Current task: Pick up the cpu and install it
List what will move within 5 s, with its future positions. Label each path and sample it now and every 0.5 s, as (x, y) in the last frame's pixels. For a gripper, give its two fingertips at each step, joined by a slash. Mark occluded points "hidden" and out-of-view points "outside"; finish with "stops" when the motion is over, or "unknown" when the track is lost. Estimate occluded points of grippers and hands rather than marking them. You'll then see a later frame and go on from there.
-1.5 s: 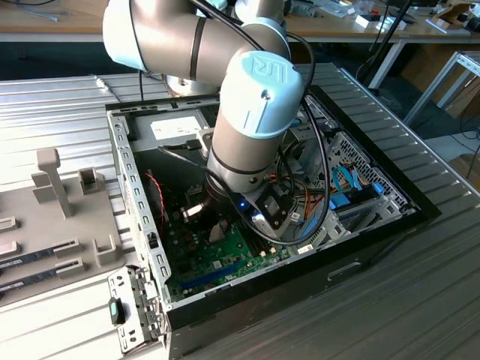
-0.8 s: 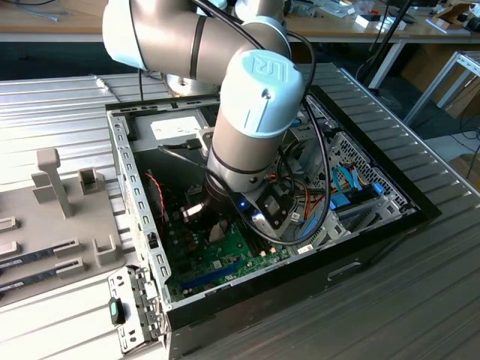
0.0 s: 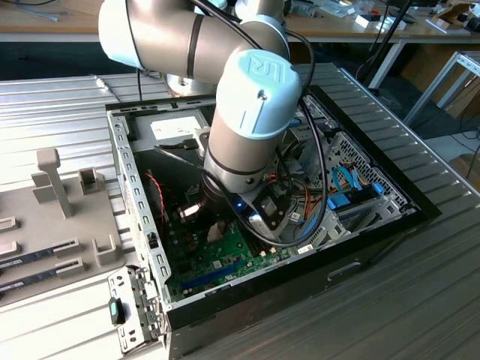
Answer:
gripper: (220, 229)/(204, 234) (219, 227)/(203, 232) (219, 227)/(203, 232) (219, 227)/(203, 232) (221, 226)/(201, 232) (222, 224)/(202, 230) (222, 223)/(203, 229) (223, 223)/(213, 226) (228, 221)/(228, 221) (234, 217)/(234, 217) (234, 217)/(234, 217)

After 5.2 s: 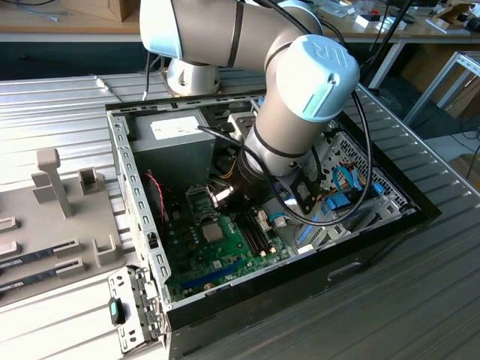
gripper: (234, 216)/(234, 217) (229, 205)/(229, 205) (224, 189)/(223, 189) (221, 188)/(220, 189) (221, 187)/(221, 187) (222, 186)/(221, 186) (220, 187)/(220, 187) (219, 186)/(219, 186) stops

